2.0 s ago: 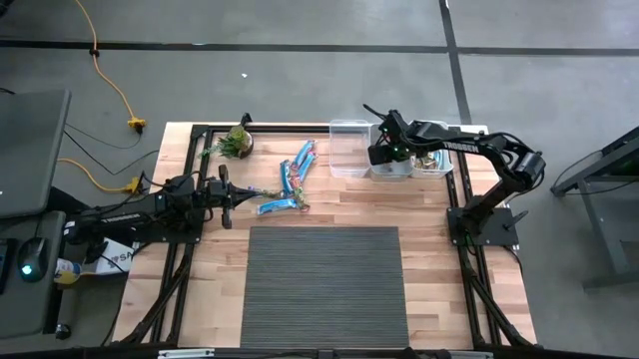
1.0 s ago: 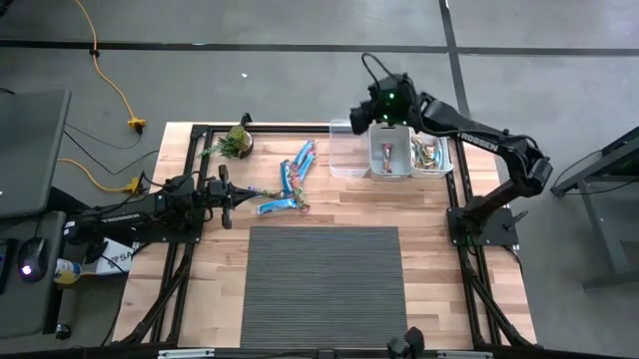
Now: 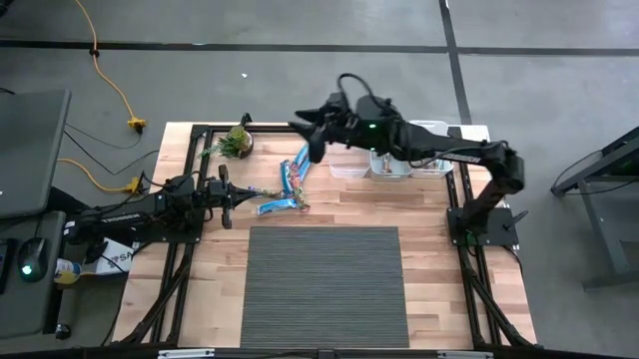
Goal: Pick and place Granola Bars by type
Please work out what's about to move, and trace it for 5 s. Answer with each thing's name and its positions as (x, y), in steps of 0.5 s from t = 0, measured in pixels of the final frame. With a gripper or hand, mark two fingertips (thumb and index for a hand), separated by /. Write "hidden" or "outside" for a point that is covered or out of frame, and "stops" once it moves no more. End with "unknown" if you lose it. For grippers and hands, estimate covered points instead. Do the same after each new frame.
robot's right gripper: (289, 122)/(296, 113) (279, 132)/(289, 124) (288, 172)/(297, 168) (291, 185)/(300, 180) (291, 186)/(305, 178) (289, 196)/(303, 189) (289, 195)/(304, 187) (291, 200)/(303, 190) (294, 204)/(306, 194) (297, 201)/(306, 193) (299, 200)/(304, 195)

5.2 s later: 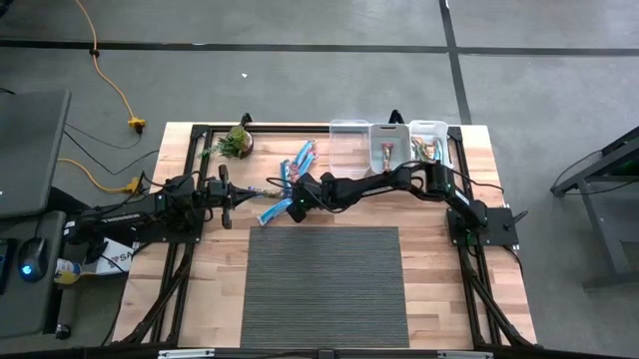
green and red granola bar: (297, 184) (297, 183) (297, 181) (294, 163) (296, 130) (310, 100) (346, 79) (381, 83) (391, 118) (393, 148) (395, 156)
robot's right gripper: (300, 198)/(304, 195) (300, 197)/(303, 194) (299, 197)/(302, 194) (297, 177)/(300, 173) (289, 138)/(293, 134) (300, 118)/(304, 114) (340, 86)/(346, 83) (375, 90)/(381, 88) (380, 123)/(385, 123) (385, 150)/(389, 150) (389, 155)/(394, 155)

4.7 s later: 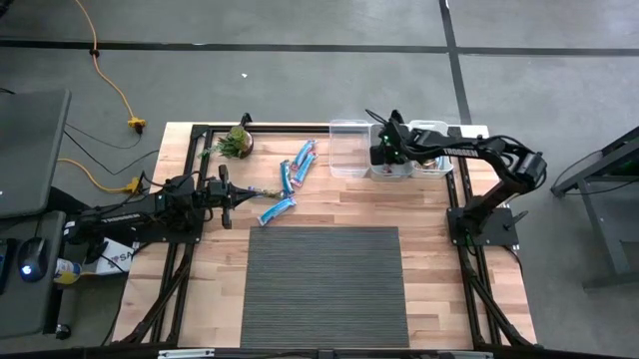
human hand: outside outside outside outside outside outside outside outside (337, 343)/(329, 320) (323, 356)/(316, 338) (329, 357)/(333, 336)
robot's right gripper: (388, 155)/(392, 155) (389, 155)/(394, 154) (388, 155)/(395, 155) (386, 151)/(397, 149) (376, 124)/(386, 120) (346, 89)/(354, 83) (335, 74)/(342, 69) (306, 82)/(312, 74) (301, 120)/(302, 109) (298, 152)/(296, 141) (316, 128)/(316, 117)

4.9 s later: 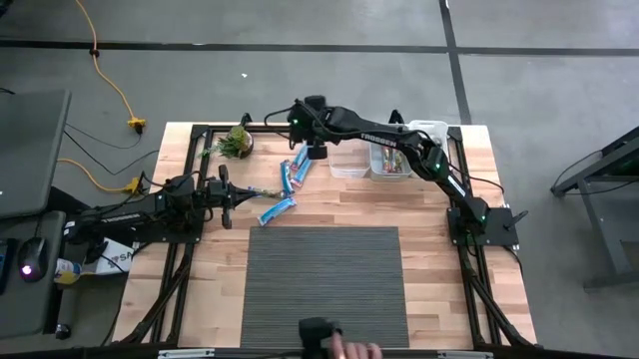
human hand: (330, 357)/(335, 335) (321, 357)/(318, 339) (319, 357)/(314, 343) (313, 357)/(306, 344) (307, 357)/(298, 351) (310, 357)/(308, 352) (313, 357)/(316, 352) outside outside outside outside
robot's right gripper: (310, 133)/(310, 122) (307, 142)/(304, 131) (304, 162)/(297, 153) (313, 171)/(305, 164) (302, 173)/(294, 165) (293, 178)/(285, 170) (289, 176)/(283, 167) (287, 153)/(295, 147) (287, 156)/(298, 159) (301, 170)/(311, 174) (295, 168)/(305, 172)

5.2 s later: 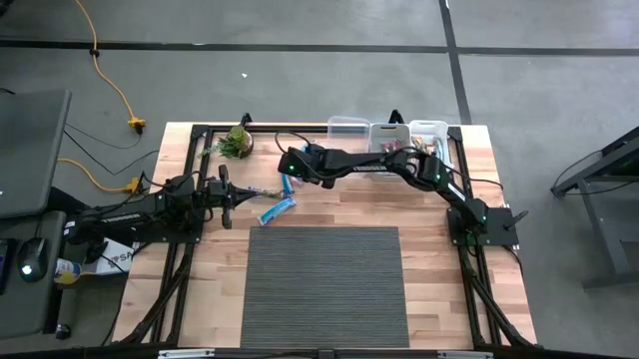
robot's right gripper: (294, 170)/(304, 174) (287, 163)/(298, 165) (290, 147)/(295, 145) (328, 155)/(329, 154) (332, 164)/(337, 153) (331, 171)/(334, 158) (332, 170)/(336, 157) (334, 168)/(337, 155) (336, 168)/(340, 156) (337, 165)/(338, 161) (339, 165)/(339, 165)

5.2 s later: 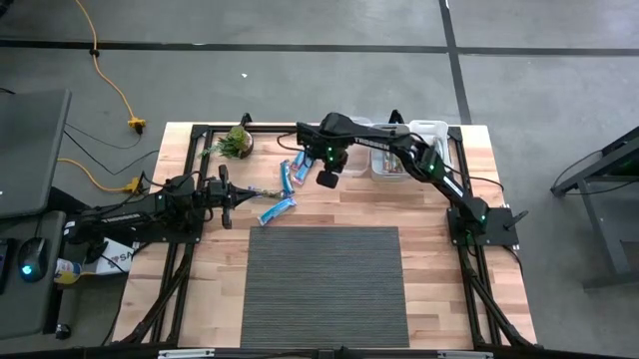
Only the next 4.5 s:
robot's right gripper: (340, 170)/(340, 170) (337, 182)/(337, 182) (341, 181)/(341, 181) (341, 181)/(342, 179) (339, 184)/(342, 175) (337, 170)/(339, 167) (352, 147)/(352, 147) (411, 123)/(411, 123) (434, 148)/(434, 148) (425, 173)/(425, 173)

